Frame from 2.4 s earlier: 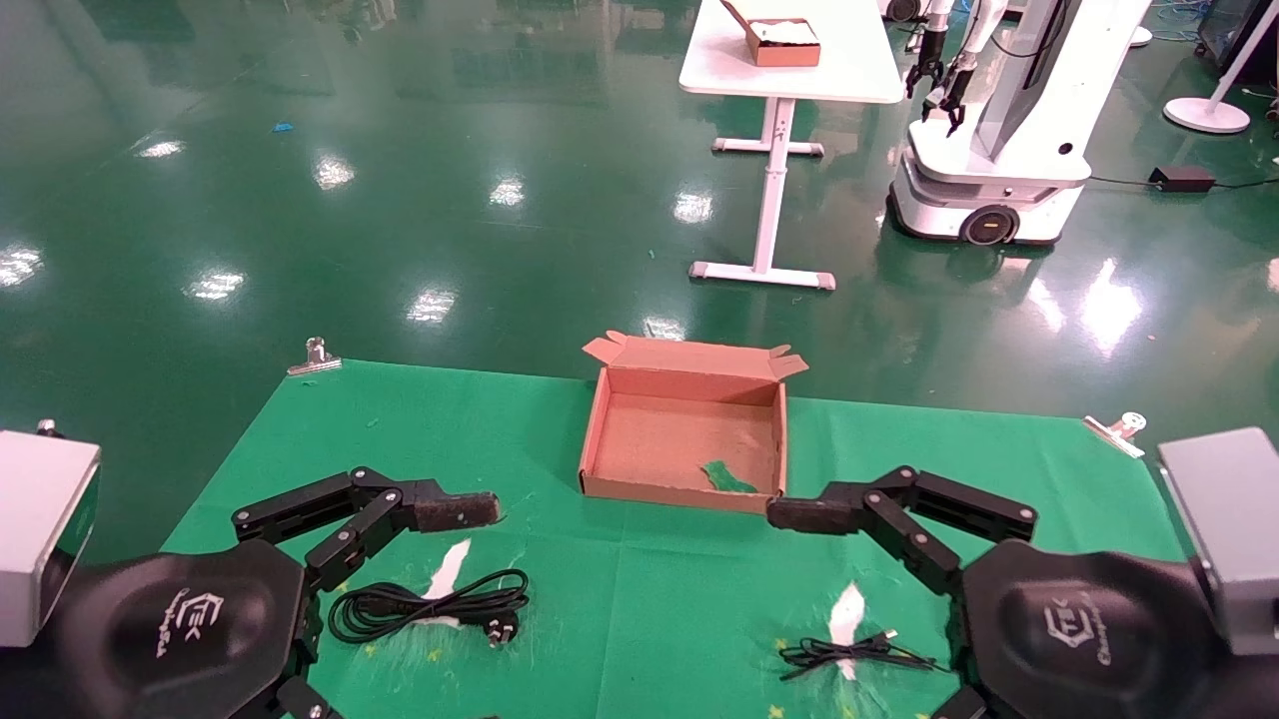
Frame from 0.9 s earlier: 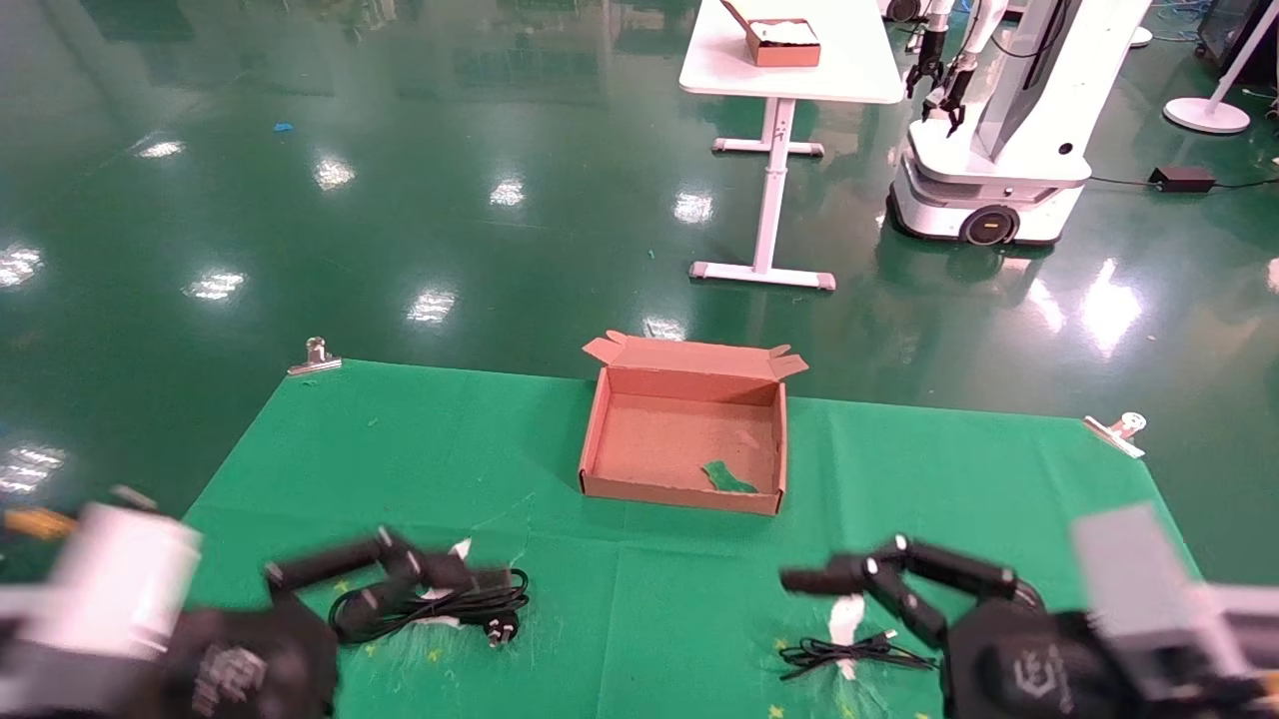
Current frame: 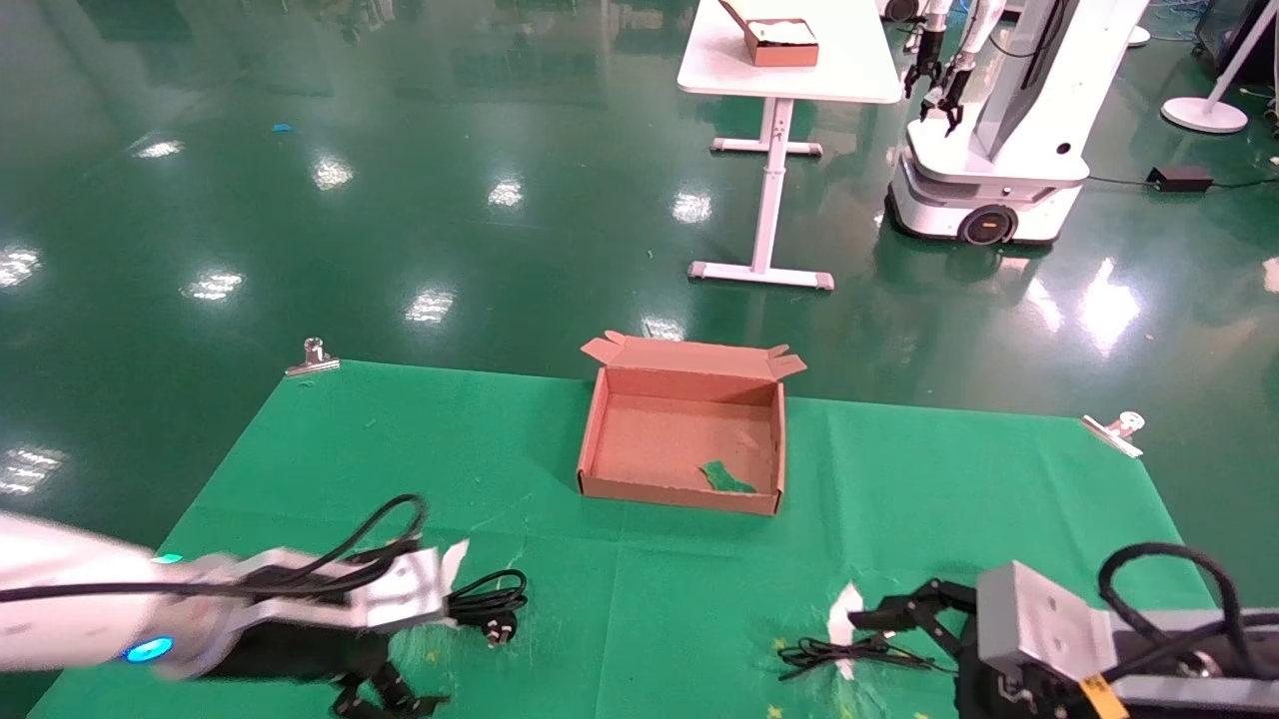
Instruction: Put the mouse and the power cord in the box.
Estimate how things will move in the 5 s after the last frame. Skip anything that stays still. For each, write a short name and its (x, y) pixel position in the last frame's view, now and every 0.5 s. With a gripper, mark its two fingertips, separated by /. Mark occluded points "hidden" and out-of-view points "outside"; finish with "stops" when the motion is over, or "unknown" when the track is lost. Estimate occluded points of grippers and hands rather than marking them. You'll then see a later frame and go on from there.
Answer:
black coiled power cord: (428, 609) (428, 609) (428, 609) (428, 609) (428, 609) (428, 609) (429, 603) (428, 587) (428, 583) (433, 542) (584, 448)
black wired mouse: (1005, 635) (1005, 635) (1005, 635) (1005, 635) (1005, 635) (1005, 635) (1005, 635) (1005, 635) (1005, 635) (1005, 603) (982, 514)
robot's left gripper: (442, 685)/(441, 596) (437, 628)/(433, 551) (433, 620)/(431, 545) (434, 620)/(431, 545) (434, 619)/(431, 545) (434, 619)/(432, 545) (436, 612)/(434, 552) (437, 597)/(436, 567) (437, 588)/(437, 577) (452, 544)/(451, 534) (608, 428)/(606, 417)
robot's right gripper: outside/(852, 609) outside/(853, 608) outside/(871, 635) (903, 714)/(902, 618) (852, 669)/(847, 587) (852, 673)/(848, 594) (847, 665)/(844, 599) (842, 649)/(840, 616) (840, 636)/(839, 627) (861, 546)/(861, 540) (936, 416)/(937, 411)

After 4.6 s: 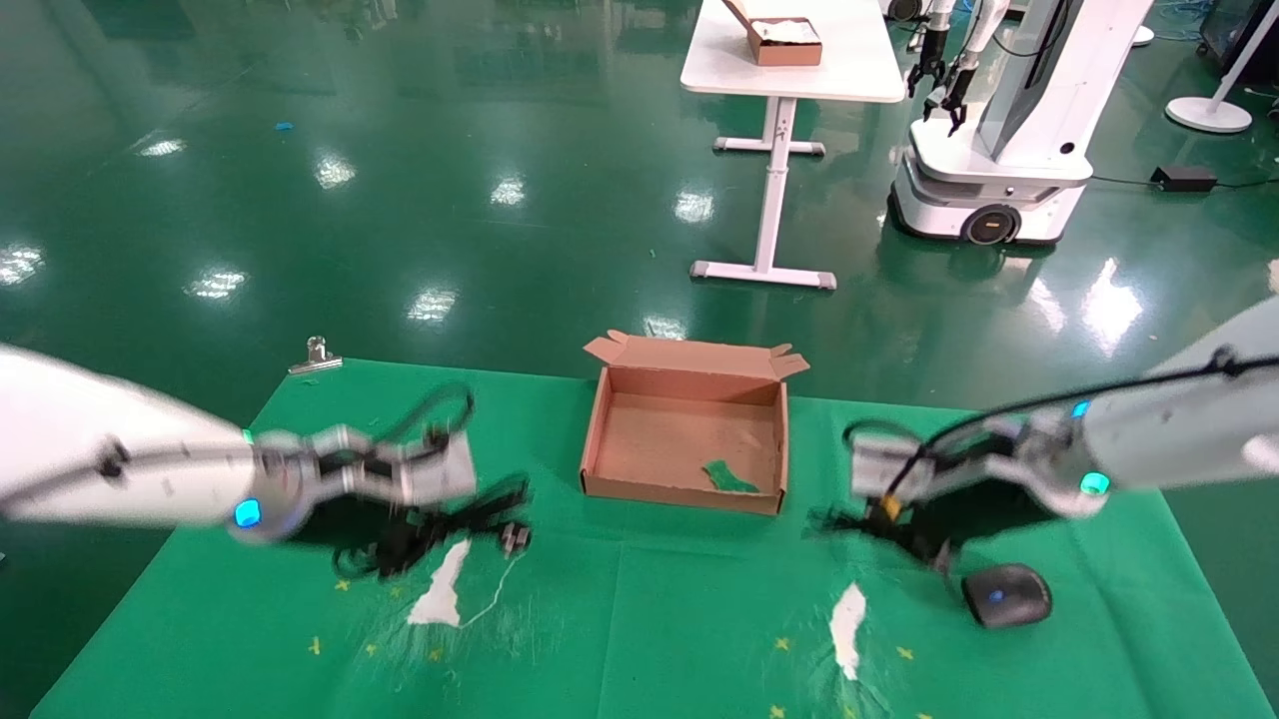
black coiled power cord: (434, 531) (622, 427) (697, 391) (685, 449) (685, 464) stops
black wired mouse: (1005, 595) (977, 494) (1007, 488) (1007, 471) (901, 438) (757, 405) (706, 412) (694, 418) stops
robot's left gripper: (470, 521)/(468, 511) (638, 412)/(637, 402) (691, 386)/(691, 376) (671, 385)/(669, 367) (466, 344)/(448, 304) (399, 353)/(367, 295) stops
robot's right gripper: (872, 516)/(872, 510) (953, 398)/(954, 392) (1007, 360)/(1008, 354) (987, 342)/(989, 335) (870, 309)/(871, 303) (692, 291)/(692, 285) (640, 395)/(639, 389) (653, 416)/(652, 409) (652, 422)/(647, 398) (645, 466)/(644, 409) (637, 510)/(655, 429)

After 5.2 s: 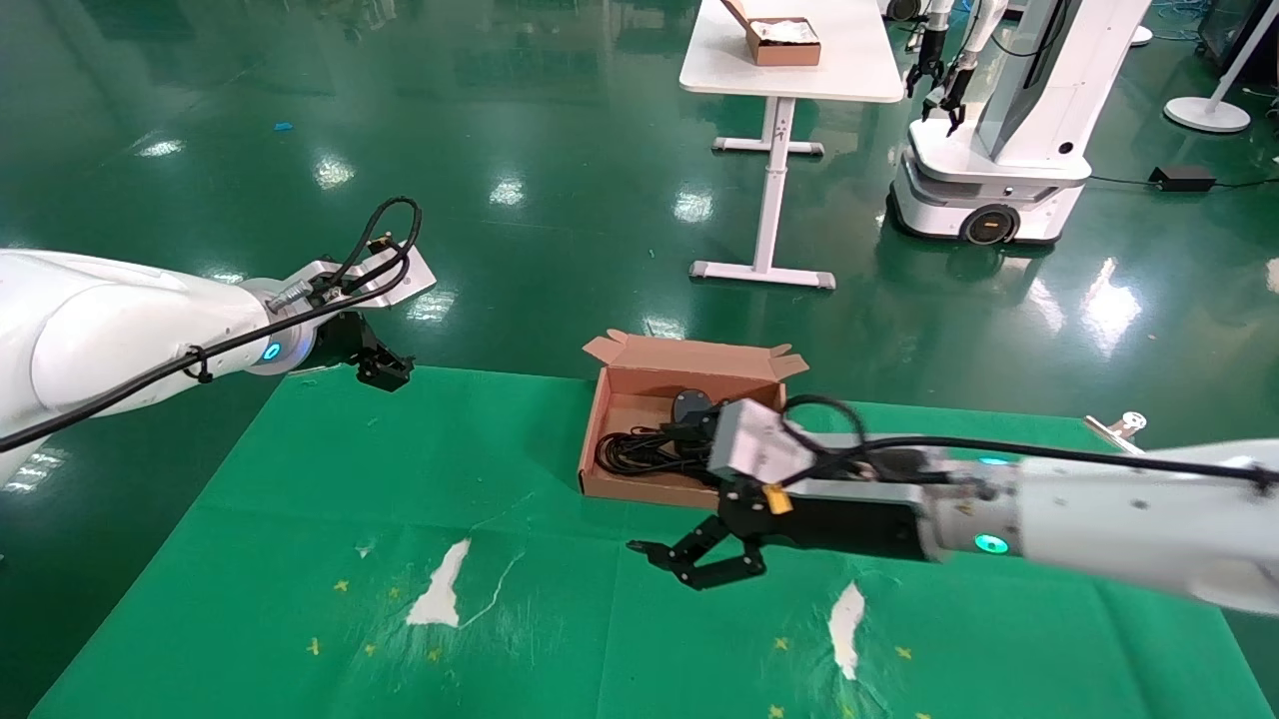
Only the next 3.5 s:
robot's left gripper: (400, 356)/(365, 292) (427, 413)/(390, 353) (505, 522)/(467, 466) (558, 572)/(523, 506) (547, 619)/(524, 510) outside/(471, 543) outside/(474, 541) (479, 717)/(479, 537)
robot's right gripper: (640, 519)/(665, 433) (675, 545)/(707, 443) (752, 640)/(771, 490) (780, 688)/(790, 515) stops

